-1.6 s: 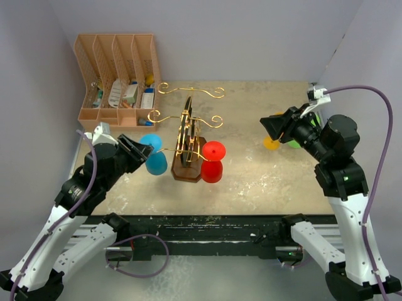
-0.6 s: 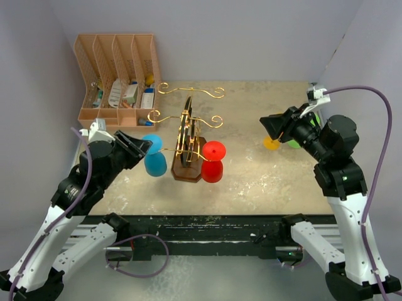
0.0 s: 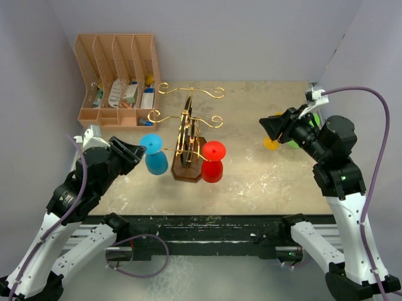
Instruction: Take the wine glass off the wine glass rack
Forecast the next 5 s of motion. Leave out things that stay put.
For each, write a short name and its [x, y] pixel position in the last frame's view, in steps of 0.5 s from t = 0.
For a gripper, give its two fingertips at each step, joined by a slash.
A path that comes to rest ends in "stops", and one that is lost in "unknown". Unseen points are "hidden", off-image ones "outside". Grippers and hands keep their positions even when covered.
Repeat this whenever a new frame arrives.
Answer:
blue plastic wine glass: [155, 155] [154, 156] [152, 157] [148, 156] [142, 153] [149, 154] [157, 149] [161, 132] [162, 118] [181, 111] [171, 127]
robot's left gripper: [138, 153]/[145, 147] [142, 150]/[148, 145] [144, 148]/[150, 143] [148, 147]/[151, 144] [147, 147]/[147, 147] [147, 153]/[147, 153] [160, 145]/[160, 145] [161, 128]/[161, 128] [156, 121]/[156, 121] [164, 120]/[164, 120] [129, 163]/[129, 163]
robot's right gripper: [262, 118]/[269, 116] [261, 119]/[268, 117] [260, 120]/[267, 118] [260, 119]/[267, 117] [260, 120]/[267, 118] [261, 120]/[268, 118] [261, 120]/[268, 118] [261, 120]/[267, 118] [257, 121]/[263, 117] [246, 135]/[247, 122] [247, 139]/[244, 123]

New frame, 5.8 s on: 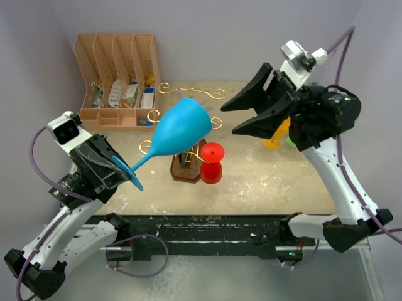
blue plastic wine glass: [171, 135] [174, 135] [178, 136] [218, 103] [260, 107] [279, 138] [285, 151] [282, 152] [280, 153] stops
robot's left gripper: [130, 172]/[130, 172] [132, 171]/[132, 171] [138, 165]/[137, 166] [152, 156]/[125, 184] [145, 129]/[147, 129] [129, 139]/[129, 139] [128, 141]/[128, 141] [142, 141]/[148, 142] [148, 143]/[155, 144] [154, 143]/[164, 146] [177, 148]/[183, 151]
robot's right gripper: [232, 128]/[222, 108] [211, 135]/[198, 118] [201, 138]/[201, 138] [221, 130]/[221, 130] [261, 101]/[261, 101] [274, 150]/[274, 150] [284, 146]/[284, 146] [275, 149]/[276, 149] [274, 150]/[275, 150] [274, 143]/[285, 146] [281, 124]/[295, 125]

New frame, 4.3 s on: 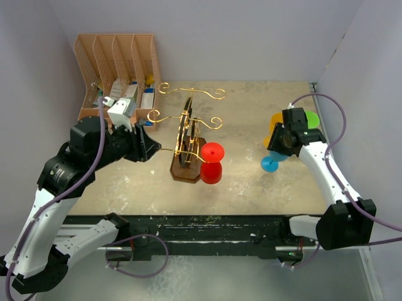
robot's left gripper: [151, 143]/[160, 145] [165, 145]/[173, 149] [179, 147]/[185, 148] [169, 146]/[175, 148] [166, 148]/[172, 151] [165, 148]/[172, 151] [166, 149]/[172, 152] [165, 150]/[172, 153] stops
robot's right gripper: [270, 148]/[279, 151] [288, 125]/[303, 130] [250, 133]/[258, 132] [227, 150]/[230, 150] [223, 151]/[227, 152] [221, 146]/[223, 147] [220, 149]/[223, 149] [218, 148]/[220, 149] [215, 149]/[217, 149] [219, 148]/[224, 149] [218, 148]/[222, 149]

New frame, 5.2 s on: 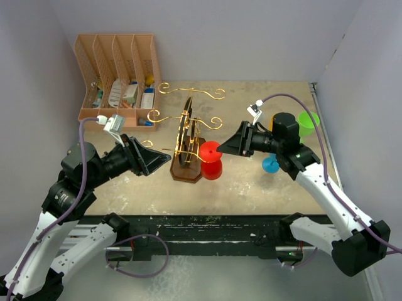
red plastic wine glass: [211, 161] [214, 161] [212, 162] [210, 159] [209, 157] [211, 160] [206, 160] [204, 161] [202, 165] [195, 152] [191, 131]
robot's right gripper: [217, 149]/[221, 149] [216, 148]/[219, 149] [213, 149]/[215, 150] [211, 149]/[212, 149] [214, 149]/[214, 149] [216, 153]/[216, 153] [211, 151]/[211, 151] [211, 155]/[211, 155] [207, 158]/[207, 158] [201, 145]/[201, 145] [197, 122]/[197, 122]

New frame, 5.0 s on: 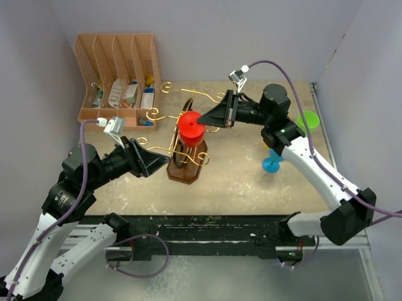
red plastic wine glass: [191, 129] [206, 118] [242, 106] [270, 103] [248, 107] [225, 113] [202, 121] [188, 137] [188, 141] [182, 143] [178, 143]
robot's left gripper: [162, 155]/[169, 157] [163, 153]/[170, 155] [172, 151]/[177, 152] [172, 146]/[176, 147] [164, 153]/[168, 154] [156, 153]/[160, 154] [154, 153]/[158, 154] [157, 154]/[158, 152] [162, 157]/[161, 154] [170, 161]/[168, 157] [172, 162]/[172, 162]
robot's right gripper: [197, 120]/[197, 120] [208, 118]/[208, 118] [260, 125]/[260, 124] [261, 123]/[261, 123] [229, 104]/[229, 104] [190, 136]/[191, 135] [191, 160]/[191, 160] [179, 173]/[179, 173] [176, 175]/[176, 175] [171, 178]/[171, 178] [170, 173]/[170, 173]

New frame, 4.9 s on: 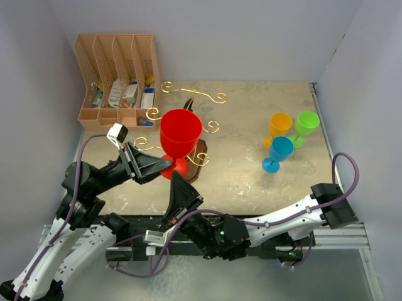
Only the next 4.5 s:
red plastic wine glass: [180, 141] [173, 150] [190, 141] [197, 145] [198, 149] [190, 157] [182, 168] [177, 174] [173, 180] [169, 186]
robot's left gripper: [172, 163]/[172, 162] [173, 163]/[173, 163] [183, 156]/[183, 156] [185, 156]/[185, 156] [185, 157]/[185, 157] [178, 160]/[178, 160] [168, 167]/[168, 167] [159, 175]/[159, 175] [157, 180]/[157, 180] [155, 181]/[155, 181]
robot's right gripper: [170, 173]/[170, 173] [174, 174]/[176, 169] [189, 210]/[196, 201] [242, 140]/[264, 124] [325, 80]/[331, 78] [278, 125]/[292, 105] [282, 81]/[307, 71] [236, 73]/[266, 65] [274, 32]/[301, 33] [239, 28]/[257, 25]

